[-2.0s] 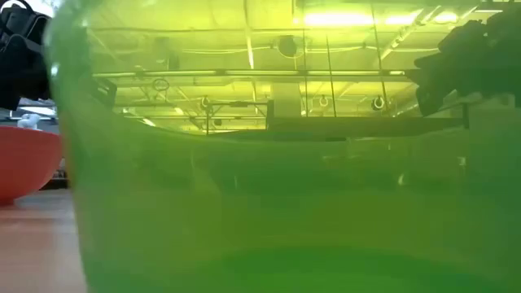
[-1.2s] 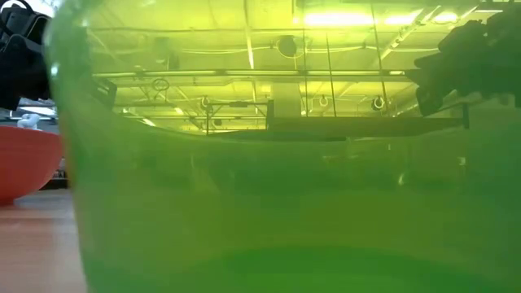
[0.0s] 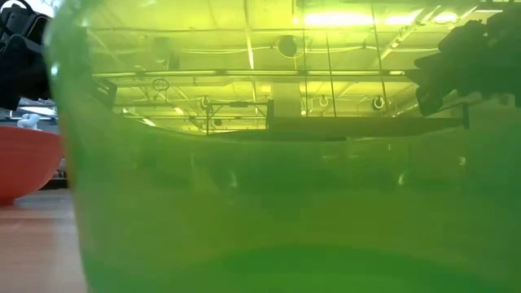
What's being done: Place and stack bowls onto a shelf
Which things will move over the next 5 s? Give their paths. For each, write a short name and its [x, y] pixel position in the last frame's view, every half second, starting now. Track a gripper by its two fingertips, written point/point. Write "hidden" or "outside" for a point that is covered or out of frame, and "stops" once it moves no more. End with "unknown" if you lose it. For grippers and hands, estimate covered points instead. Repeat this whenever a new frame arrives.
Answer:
robot's left gripper: [61, 66]/[55, 64] [62, 66]/[56, 65] [63, 65]/[56, 64] [127, 51]/[124, 49] outside outside outside outside outside [201, 69]/[194, 56] [212, 105]/[199, 99]
robot's right gripper: [416, 70]/[409, 78] [416, 70]/[409, 78] [416, 70]/[409, 78] [416, 65]/[408, 73] [422, 35]/[413, 42] [433, 30]/[422, 39] [442, 28]/[429, 36] [442, 26]/[429, 34] [444, 21]/[431, 29] outside/[441, 5] outside/[449, 2]

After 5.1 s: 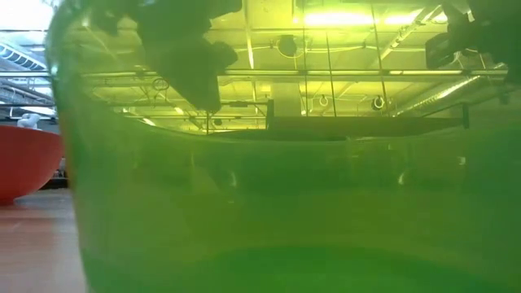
dark bowl: [247, 158] [247, 158] [248, 156] [244, 139] [233, 107] [234, 78] [255, 56] [273, 44] [282, 71] [289, 90] [289, 96]
wooden shelf: [367, 145] [367, 145] [367, 145] [367, 145] [367, 145] [367, 145] [367, 145] [367, 145] [367, 145] [363, 145] [351, 145]
robot's left gripper: [216, 111]/[203, 108] [223, 114]/[210, 112] [226, 140]/[212, 140] [225, 178]/[217, 180] [240, 132]/[240, 132] [239, 60]/[239, 60] [261, 18]/[262, 18] [293, 29]/[293, 29] [304, 71]/[304, 71] [300, 93]/[300, 93] [300, 100]/[301, 100]

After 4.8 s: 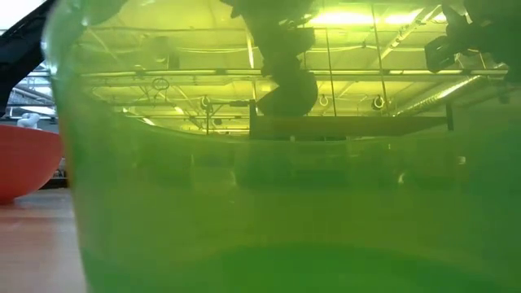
robot's left gripper: [300, 99]/[300, 99] [300, 101]/[302, 101] [305, 88]/[307, 87] [305, 86]/[306, 86] [305, 78]/[307, 78] [304, 46]/[305, 45] outside outside outside outside outside
robot's right gripper: outside/[447, 3] outside/[447, 3] outside/[448, 3] outside/[448, 3] outside/[448, 3] outside outside outside outside/[476, 8] outside/[490, 6] outside

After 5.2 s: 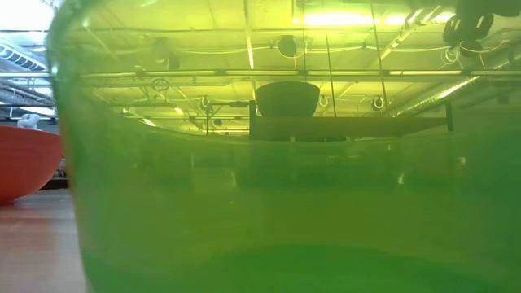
robot's right gripper: outside outside outside outside outside [517, 132]/[516, 139] [515, 108]/[513, 118] outside outside [512, 146]/[512, 146] outside

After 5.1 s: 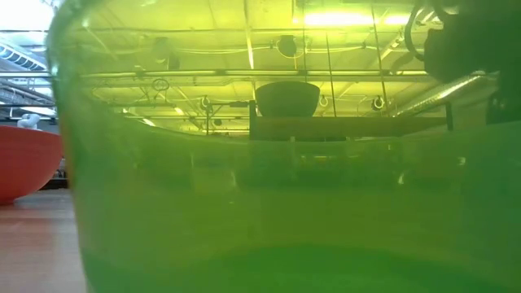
dark bowl: [497, 160] [497, 160] [497, 160] [497, 160] [497, 160] [497, 160] [497, 160] [497, 160] [495, 146] [493, 132] [465, 99]
robot's right gripper: outside outside outside outside [515, 6]/[515, 6] [494, 25]/[486, 36] outside outside outside outside [503, 92]/[503, 92]

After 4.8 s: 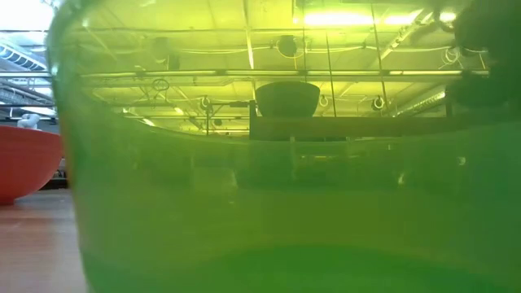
dark bowl: [492, 124] [425, 61] [347, 24] [305, 52] [294, 74] [290, 86] stops
robot's left gripper: outside outside outside outside outside outside outside outside outside outside [49, 39]/[52, 37]
robot's right gripper: outside [433, 47]/[433, 47] [342, 14]/[342, 14] [298, 41]/[298, 41] [288, 67]/[288, 67] [294, 82]/[294, 82] [289, 59]/[289, 61] outside outside outside outside

